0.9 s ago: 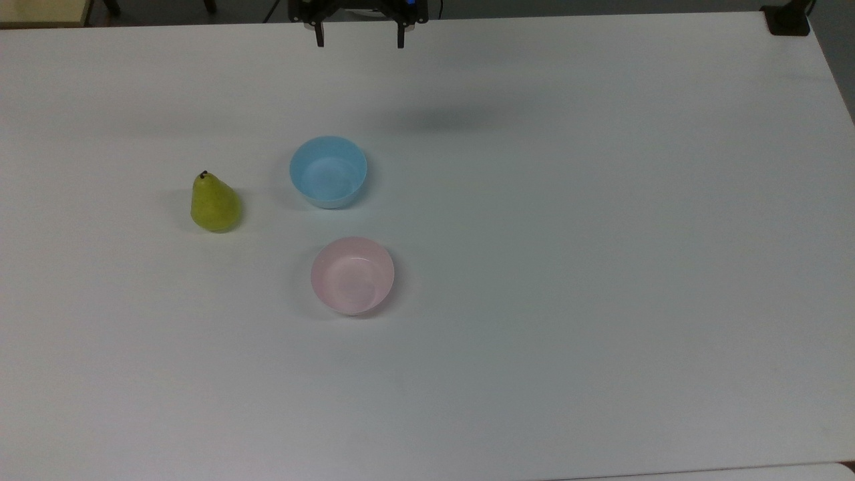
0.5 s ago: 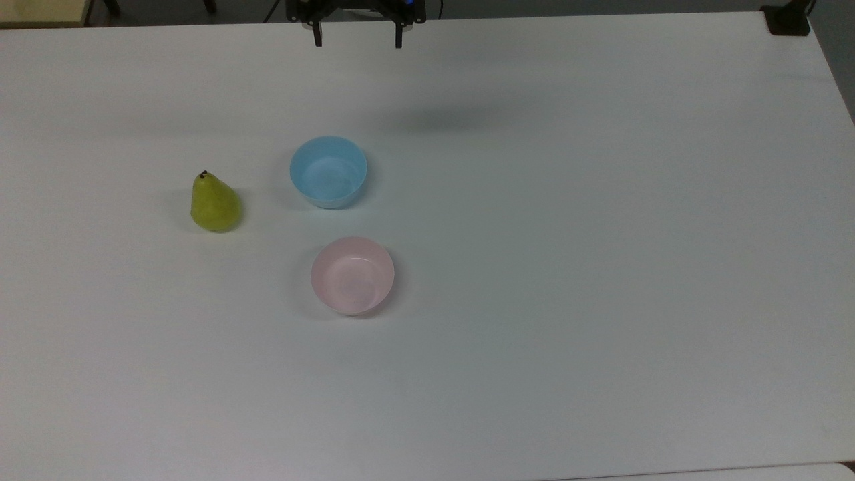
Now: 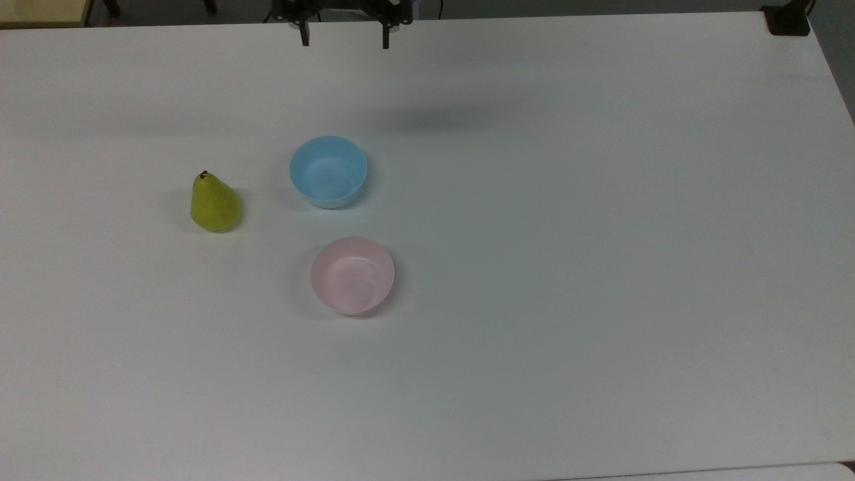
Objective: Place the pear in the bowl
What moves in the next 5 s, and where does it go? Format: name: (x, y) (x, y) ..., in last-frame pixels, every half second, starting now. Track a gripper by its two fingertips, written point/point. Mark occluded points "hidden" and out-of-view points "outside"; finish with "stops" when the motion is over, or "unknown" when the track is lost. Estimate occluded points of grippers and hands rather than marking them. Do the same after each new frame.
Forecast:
green pear: (215, 203) (215, 203) (215, 203) (215, 203) (215, 203) (211, 204) (206, 200) (259, 212) (320, 232) (348, 265) (355, 272)
gripper: (310, 42)/(382, 45) (228, 57)/(301, 57) (180, 116)/(247, 115) (169, 170)/(232, 170) (177, 197)/(237, 196) (190, 209)/(232, 208) (182, 204)/(227, 205) (232, 214)/(280, 219) (300, 232)/(347, 234) (323, 269)/(369, 269) (332, 279)/(377, 279)

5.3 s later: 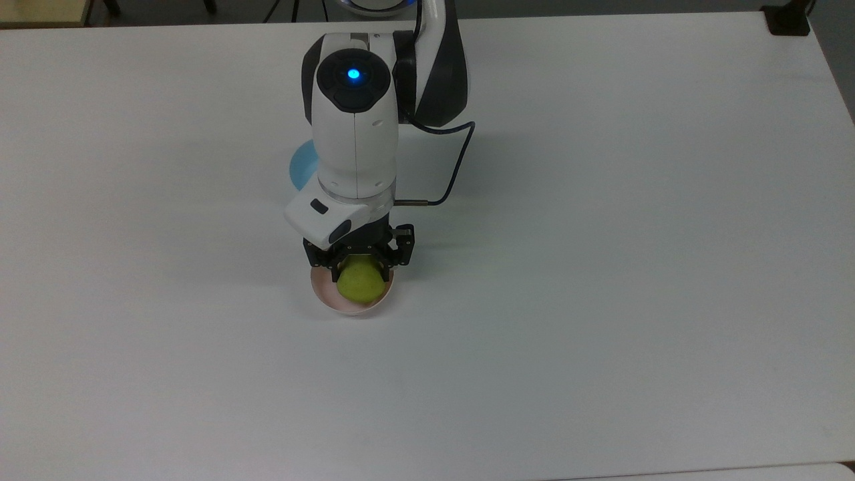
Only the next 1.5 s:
gripper: (337, 280)/(384, 280) (324, 266)/(387, 267) (310, 188)/(381, 193) (297, 87)/(372, 95)

